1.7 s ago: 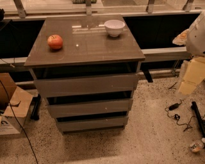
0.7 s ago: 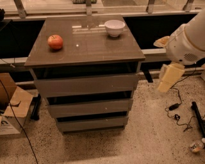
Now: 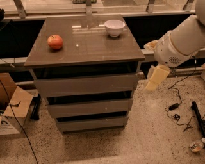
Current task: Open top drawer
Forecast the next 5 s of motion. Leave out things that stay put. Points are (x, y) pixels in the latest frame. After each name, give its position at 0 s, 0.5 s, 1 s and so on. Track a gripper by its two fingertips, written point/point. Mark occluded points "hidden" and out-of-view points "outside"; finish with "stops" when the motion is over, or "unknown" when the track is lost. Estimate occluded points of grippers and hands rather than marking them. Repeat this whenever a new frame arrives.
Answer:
robot gripper with yellow fingers: (144, 47)/(146, 92) (136, 56)/(134, 97) (130, 63)/(125, 99) (127, 68)/(120, 99) (123, 69)/(117, 98) (120, 71)/(115, 97) (120, 75)/(118, 94) (120, 77)/(119, 94) (120, 76)/(119, 97) (119, 74)/(119, 100) (118, 72)/(118, 101)

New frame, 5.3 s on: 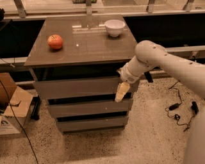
grey drawer: (86, 66) (86, 66) (86, 67) (87, 76) (87, 79) (87, 78) (87, 78) (87, 78) (87, 79) (87, 84) (87, 89)
robot gripper with yellow fingers: (117, 71)/(117, 101) (118, 72)/(118, 99) (117, 75)/(119, 95) (119, 88)/(121, 97) (119, 93)/(121, 97) (118, 90)/(121, 98) (117, 86)/(122, 102) (120, 88)/(129, 113) (121, 92)/(128, 116) (123, 95)/(127, 112) (125, 101)/(128, 111)

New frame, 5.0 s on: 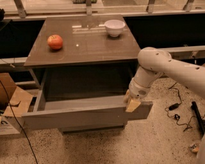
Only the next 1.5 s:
grey drawer: (87, 89) (88, 92) (88, 94) (88, 96)
robot gripper with yellow fingers: (125, 101)/(128, 111) (126, 106)/(130, 120) (129, 107)/(133, 138) (132, 109)/(131, 145)

